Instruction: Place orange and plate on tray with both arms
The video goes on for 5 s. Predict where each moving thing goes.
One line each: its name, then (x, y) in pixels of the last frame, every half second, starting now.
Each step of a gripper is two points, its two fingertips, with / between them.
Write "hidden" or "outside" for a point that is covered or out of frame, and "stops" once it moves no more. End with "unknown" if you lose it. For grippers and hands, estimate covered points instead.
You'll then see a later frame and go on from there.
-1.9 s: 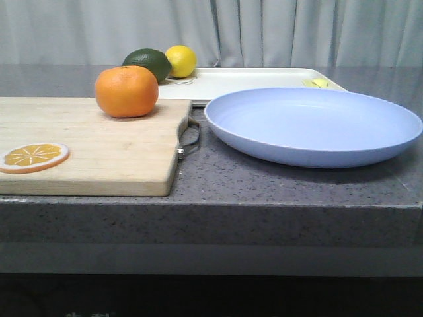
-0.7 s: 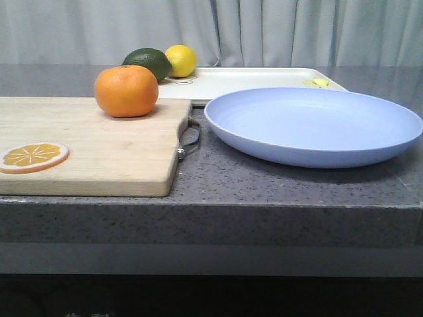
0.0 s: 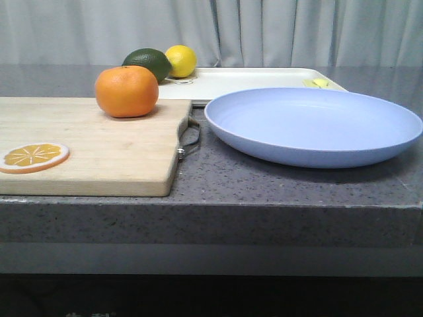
whole orange: (126, 91) (126, 91) (126, 91) (126, 91) (127, 91) (127, 91) (157, 54) (194, 36) (220, 36) (285, 54) (300, 78)
robot's left gripper: outside outside outside outside (103, 45)/(147, 54) (123, 94)/(162, 105) (153, 58)/(186, 65) (196, 34)/(226, 40) (208, 33)/(239, 38) (285, 50)/(321, 61) (306, 73)/(347, 87)

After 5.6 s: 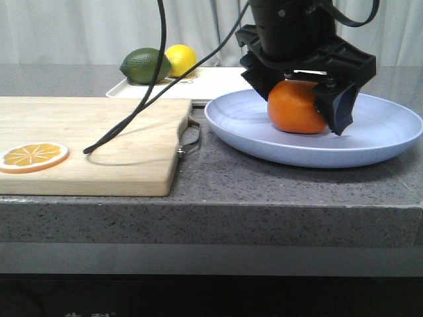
whole orange: (301, 106) (302, 106) (302, 106) (302, 106) (302, 106) (303, 101) (303, 92) (276, 81) (249, 70) (237, 67) (235, 70)
light blue plate: (313, 127) (313, 127) (313, 127) (313, 127) (313, 127) (312, 119) (310, 107) (282, 93) (253, 78) (241, 75) (240, 79)
robot's left gripper: (294, 100)/(339, 119) outside outside outside outside outside outside outside outside outside outside
robot's right gripper: outside outside outside outside (391, 105)/(422, 124) (401, 113)/(409, 118) (402, 91)/(406, 94) (363, 51)/(366, 53) (309, 60)/(312, 62) (303, 66)/(313, 74) outside/(339, 5)

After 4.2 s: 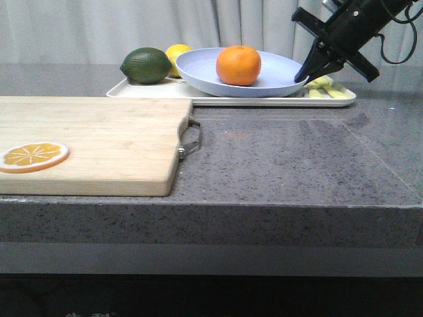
robot's right gripper: (308, 76)/(310, 78) (302, 46)/(316, 58) outside outside outside outside outside outside stops

